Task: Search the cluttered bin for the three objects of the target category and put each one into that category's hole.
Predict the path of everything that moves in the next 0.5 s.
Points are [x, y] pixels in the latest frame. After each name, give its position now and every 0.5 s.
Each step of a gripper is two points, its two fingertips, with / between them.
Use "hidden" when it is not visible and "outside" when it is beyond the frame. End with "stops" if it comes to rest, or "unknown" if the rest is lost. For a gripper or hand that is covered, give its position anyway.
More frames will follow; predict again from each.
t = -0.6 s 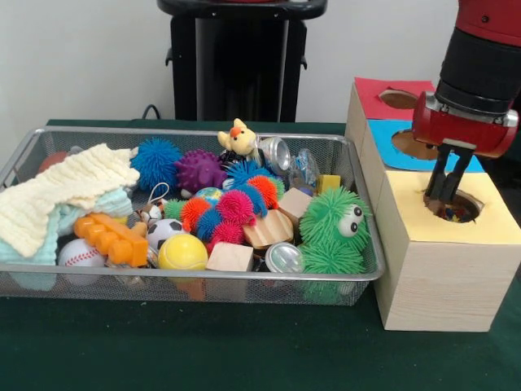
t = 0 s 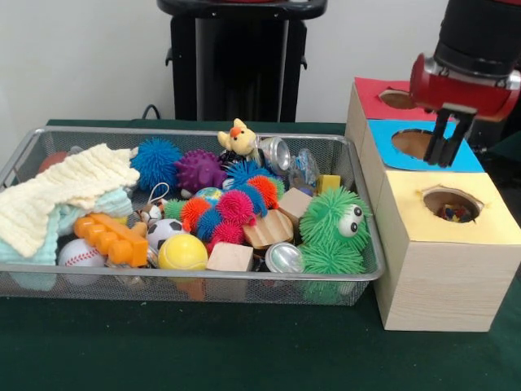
gripper: [433, 158]/[433, 158] [483, 84]/[483, 84]

